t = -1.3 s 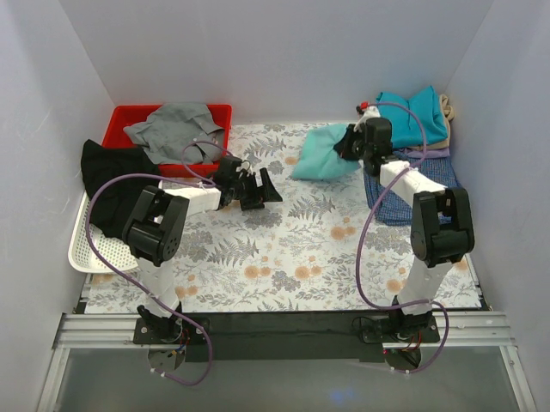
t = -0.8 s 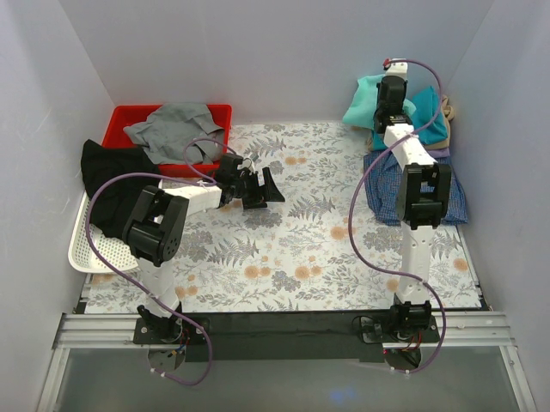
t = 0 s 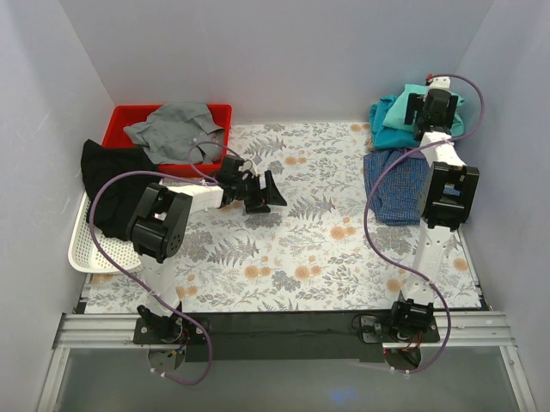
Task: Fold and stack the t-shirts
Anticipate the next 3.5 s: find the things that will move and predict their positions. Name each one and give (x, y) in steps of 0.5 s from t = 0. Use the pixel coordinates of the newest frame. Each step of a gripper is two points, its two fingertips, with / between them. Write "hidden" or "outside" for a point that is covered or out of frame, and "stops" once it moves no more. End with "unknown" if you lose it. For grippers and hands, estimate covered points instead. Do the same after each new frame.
mint green t-shirt: (421, 110) (421, 110) (422, 112) (426, 114) (437, 121) (437, 122) stops
robot's left gripper: (271, 210)/(287, 204) (264, 202)/(283, 196) (257, 184)/(278, 180) (256, 187)/(277, 183) (258, 192)/(279, 188) (259, 192)/(280, 188) (261, 200)/(281, 196) (256, 194)/(278, 189)
robot's right gripper: (415, 114)/(442, 116) (350, 119)/(376, 117) (350, 119)/(377, 117) (395, 130)/(419, 132) (415, 119)/(442, 124) (433, 119)/(457, 126) (421, 124)/(445, 129) (336, 114)/(364, 113)

